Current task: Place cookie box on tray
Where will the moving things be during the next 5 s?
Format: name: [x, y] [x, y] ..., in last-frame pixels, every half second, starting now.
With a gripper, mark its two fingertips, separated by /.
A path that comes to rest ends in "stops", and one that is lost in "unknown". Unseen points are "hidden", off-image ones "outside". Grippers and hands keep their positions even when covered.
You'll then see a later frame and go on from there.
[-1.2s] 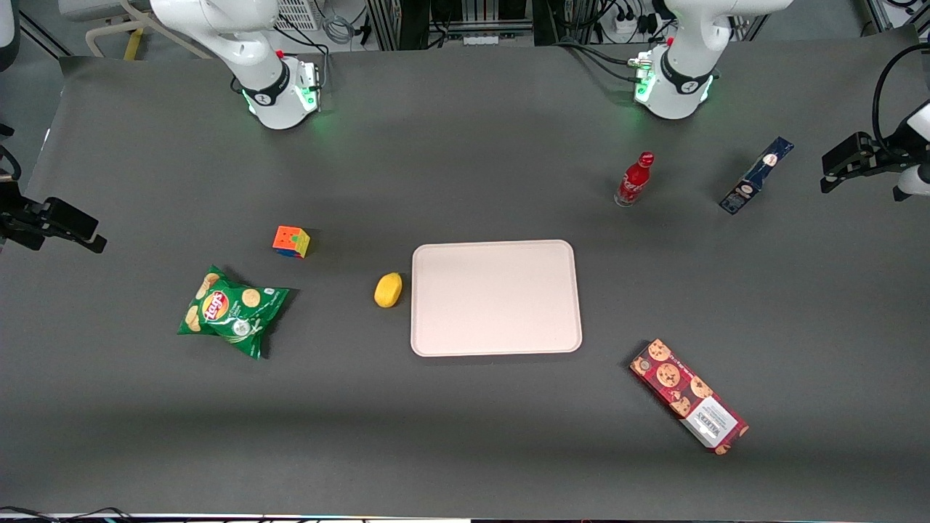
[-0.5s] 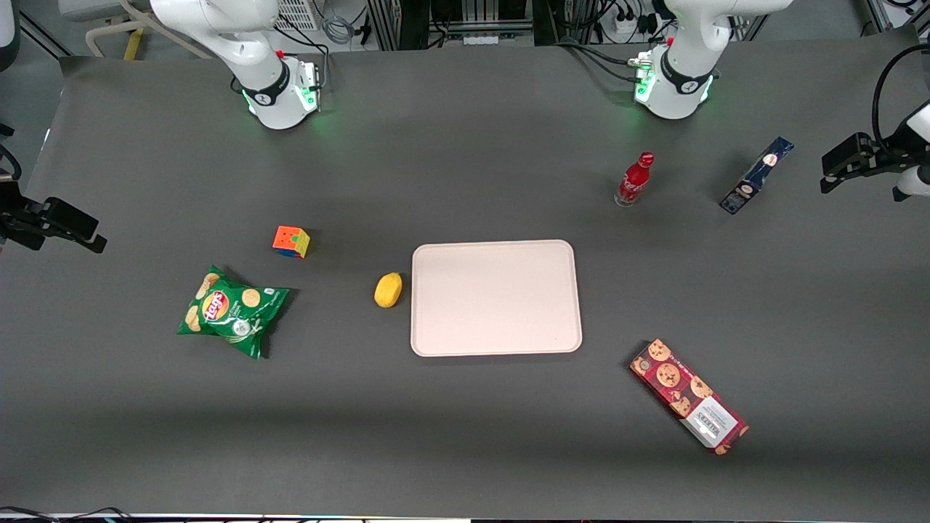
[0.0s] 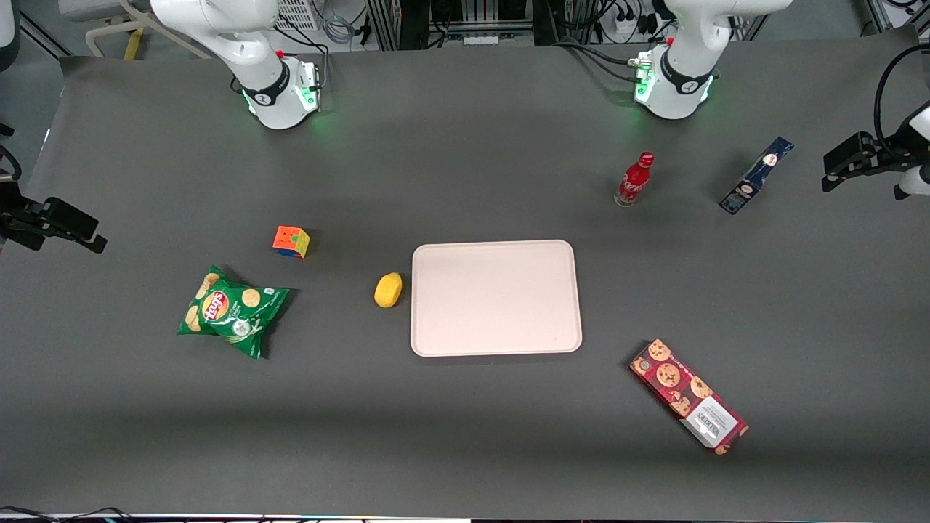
blue cookie box: [756, 176] [756, 176] [756, 176] [756, 176] [756, 176] [756, 176] [756, 176] [767, 187] [794, 186] [830, 176] [766, 180]
right gripper: [824, 187]/[825, 166] [822, 187]/[824, 167] [852, 125]/[859, 102] [847, 101]/[853, 81] [789, 132]/[795, 116] [761, 153]/[767, 139] [750, 171]/[756, 157] [759, 177]/[766, 169] [786, 174]/[793, 161] [818, 167]/[824, 148] [752, 179]/[756, 160]

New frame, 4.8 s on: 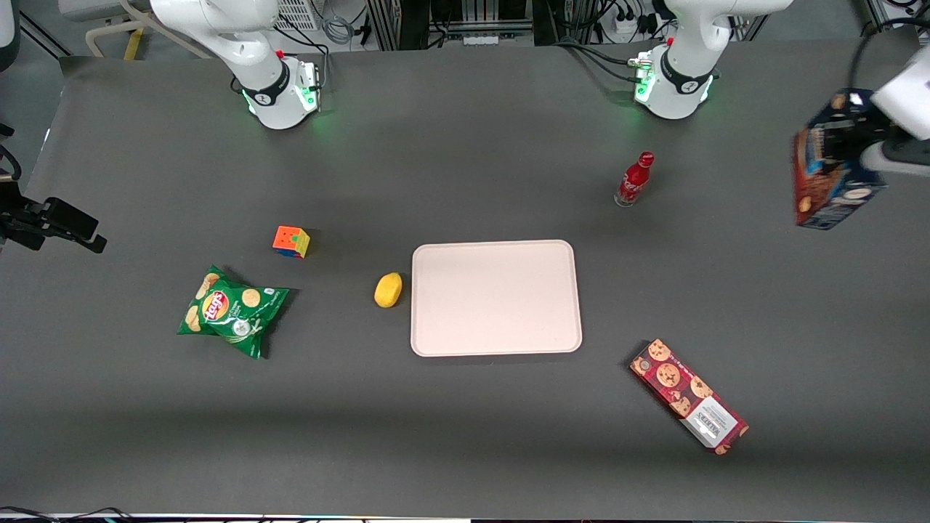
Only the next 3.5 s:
blue cookie box: [838, 160] [657, 211] [577, 268] [564, 287] stops
right gripper: [822, 154]/[825, 134] [647, 216]/[652, 199] [566, 275]/[571, 260] [550, 291]/[555, 276] [570, 298]/[572, 282] [686, 255]/[688, 238] [830, 187]/[834, 167] [790, 193]/[792, 174]

